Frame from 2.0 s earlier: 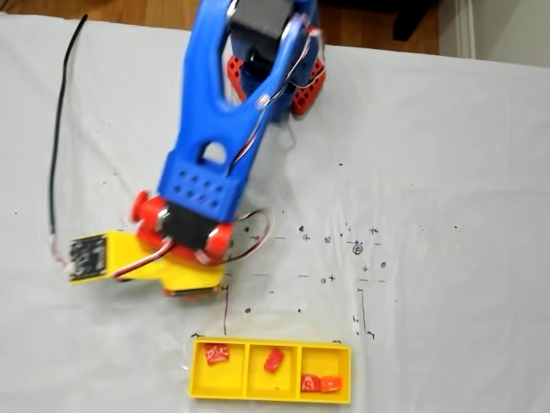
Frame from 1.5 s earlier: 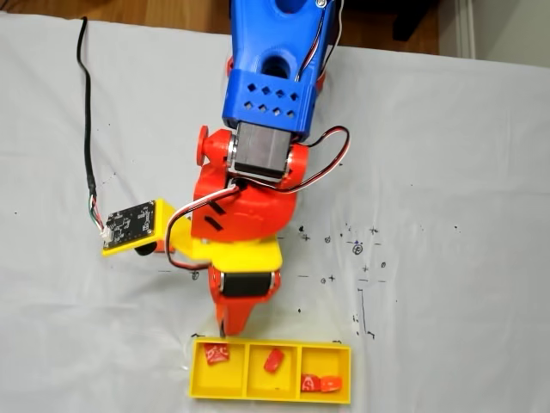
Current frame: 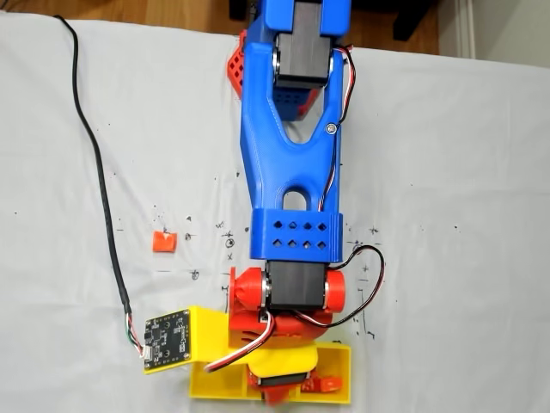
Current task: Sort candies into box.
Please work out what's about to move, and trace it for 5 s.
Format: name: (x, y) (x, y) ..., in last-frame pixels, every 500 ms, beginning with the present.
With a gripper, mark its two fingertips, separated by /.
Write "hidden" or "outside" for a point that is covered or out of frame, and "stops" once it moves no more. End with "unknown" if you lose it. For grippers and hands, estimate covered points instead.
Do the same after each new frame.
gripper: (282, 395)/(313, 393) (282, 392)/(356, 385) (268, 378)/(268, 378) (220, 319)/(220, 319) (166, 285)/(167, 285) (149, 251)/(179, 244) (152, 258)/(203, 247) (153, 271)/(203, 260) (164, 275)/(208, 265) (159, 287)/(176, 283) (181, 332)/(200, 329)

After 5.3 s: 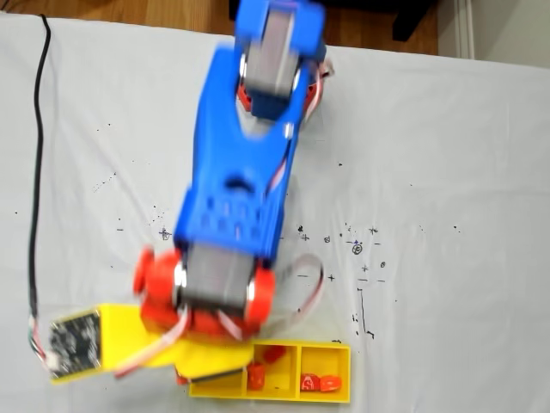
gripper: (216, 373)/(236, 370) (233, 387)/(253, 384) (227, 384)/(246, 380) (228, 383)/(261, 376) (228, 380)/(297, 366) (225, 340)/(225, 340) (259, 275)/(259, 275) (264, 232)/(264, 232) (256, 208)/(256, 208) (257, 216)/(257, 216) (256, 216)/(256, 216)

